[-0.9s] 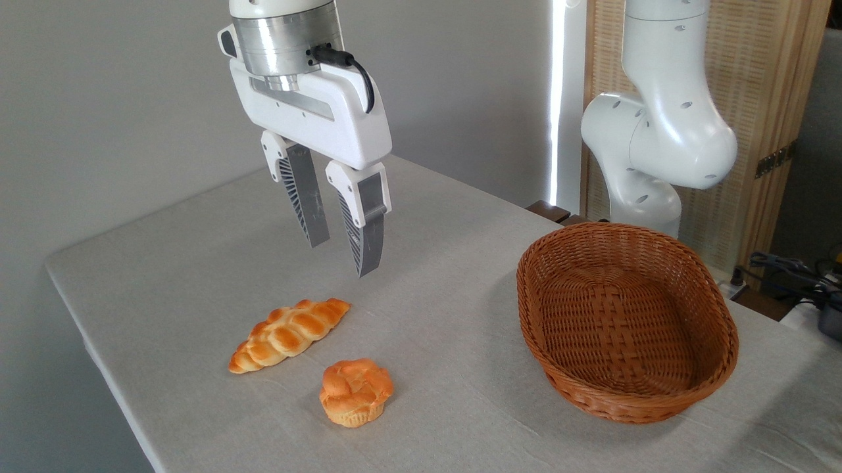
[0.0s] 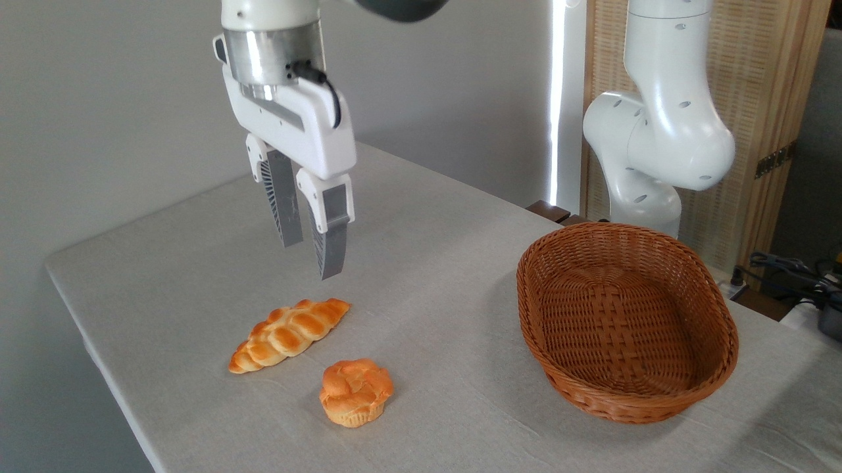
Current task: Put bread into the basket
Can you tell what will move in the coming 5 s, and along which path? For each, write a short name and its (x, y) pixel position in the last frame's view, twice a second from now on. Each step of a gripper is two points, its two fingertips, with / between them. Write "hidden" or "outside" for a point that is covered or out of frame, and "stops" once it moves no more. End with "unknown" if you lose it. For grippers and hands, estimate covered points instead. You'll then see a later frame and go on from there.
braided bread loaf: (289, 334) (289, 334) (289, 334) (292, 333) (296, 332) (482, 302) (608, 295) (636, 317) (629, 329) stops
robot gripper: (293, 244)/(330, 276) (284, 278)/(316, 313) (275, 307)/(303, 341) (277, 319)/(297, 346) (284, 323)/(297, 338) (465, 288)/(486, 306) (589, 276)/(614, 299) (614, 297)/(644, 322) (609, 299)/(658, 341) (524, 239)/(572, 285) (366, 205)/(409, 239)

